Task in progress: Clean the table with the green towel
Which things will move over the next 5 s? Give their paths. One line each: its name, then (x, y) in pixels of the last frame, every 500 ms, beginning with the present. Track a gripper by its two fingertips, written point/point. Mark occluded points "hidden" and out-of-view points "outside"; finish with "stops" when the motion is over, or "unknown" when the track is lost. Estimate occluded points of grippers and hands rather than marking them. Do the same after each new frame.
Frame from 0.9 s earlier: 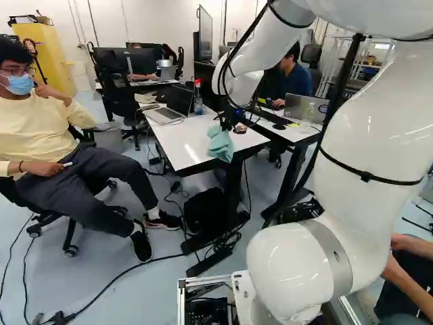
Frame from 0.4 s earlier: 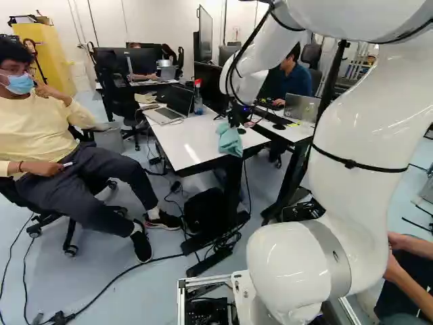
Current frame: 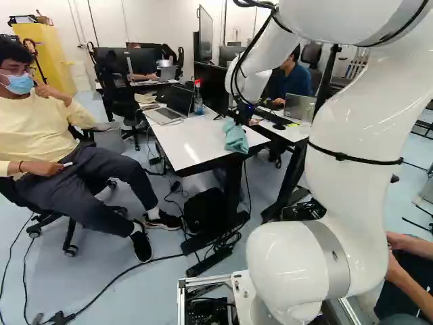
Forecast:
robot's right gripper: (237, 126)/(238, 126) (240, 123)/(242, 123) (242, 121)/(243, 121) (240, 120)/(245, 120) (232, 119)/(255, 118) (232, 119)/(255, 118) (231, 119)/(254, 119) (231, 119)/(254, 119) (231, 119)/(254, 119) stops

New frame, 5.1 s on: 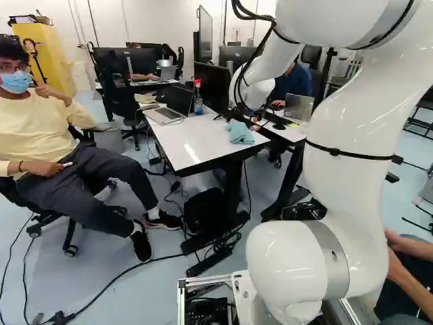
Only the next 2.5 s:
robot's right gripper: (228, 122)/(252, 122) (226, 126)/(250, 126) (224, 132)/(250, 132) (223, 139)/(250, 138) (223, 145)/(252, 143) (223, 148)/(252, 146)

